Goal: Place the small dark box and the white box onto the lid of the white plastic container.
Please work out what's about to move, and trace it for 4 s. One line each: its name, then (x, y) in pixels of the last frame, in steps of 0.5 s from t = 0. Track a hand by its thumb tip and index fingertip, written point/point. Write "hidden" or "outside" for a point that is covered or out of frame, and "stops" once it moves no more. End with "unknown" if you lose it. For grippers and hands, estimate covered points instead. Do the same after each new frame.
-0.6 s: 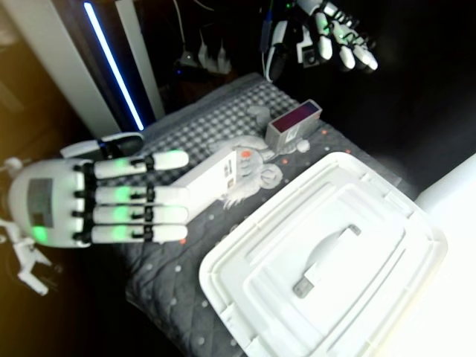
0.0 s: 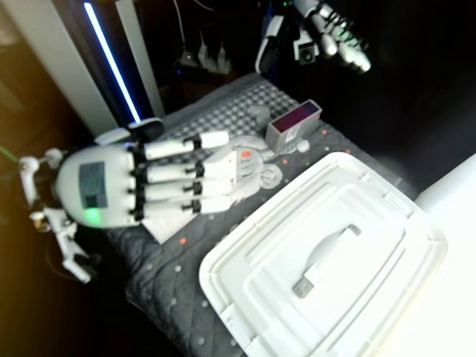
small dark box: (293, 127) (293, 127) (293, 127) (292, 124) (290, 117) (307, 118) (319, 133) (336, 157) (350, 170)
white box: (190, 193) (192, 194) (192, 193) (189, 186) (188, 182) (200, 179) (216, 181) (245, 205) (269, 228)
left robot hand: (162, 125)/(228, 138) (170, 139)/(236, 162) (174, 156)/(237, 182) (170, 178)/(213, 185) (170, 174)/(212, 181) (177, 166)/(218, 176) (191, 159)/(237, 169) (223, 175)/(281, 180) (249, 192)/(316, 195)
right robot hand: (260, 72)/(331, 54) (256, 95)/(316, 101) (253, 114)/(301, 140) (255, 116)/(290, 144) (265, 115)/(282, 135) (282, 110)/(304, 131) (294, 120)/(318, 143) (309, 143)/(331, 173) (321, 158)/(342, 192)

